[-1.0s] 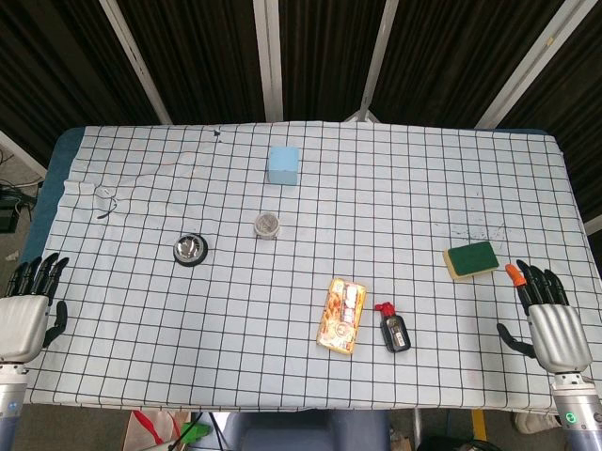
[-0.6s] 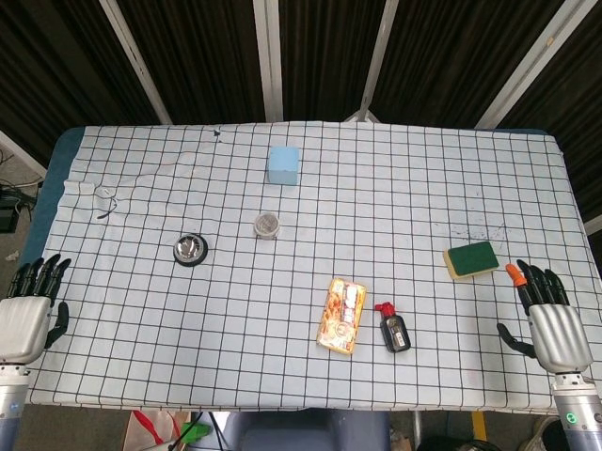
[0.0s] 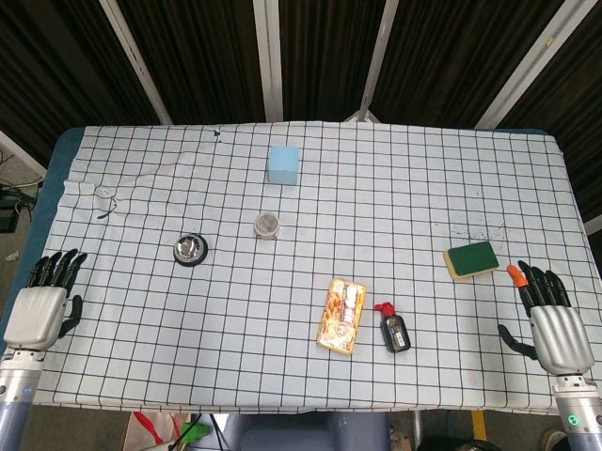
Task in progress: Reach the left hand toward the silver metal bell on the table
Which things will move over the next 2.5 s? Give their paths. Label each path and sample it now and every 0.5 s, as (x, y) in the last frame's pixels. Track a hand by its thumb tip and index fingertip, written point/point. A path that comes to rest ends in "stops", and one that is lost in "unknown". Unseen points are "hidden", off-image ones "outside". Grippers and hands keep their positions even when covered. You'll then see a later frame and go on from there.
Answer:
left robot hand: (77, 297)/(86, 255) (130, 264)/(142, 227) (179, 256)/(192, 224) (195, 260)/(208, 231) (195, 259)/(207, 229) (182, 254)/(198, 218)
right robot hand: (500, 327)/(510, 268) (502, 326)/(512, 267) (508, 324)/(520, 265) stops

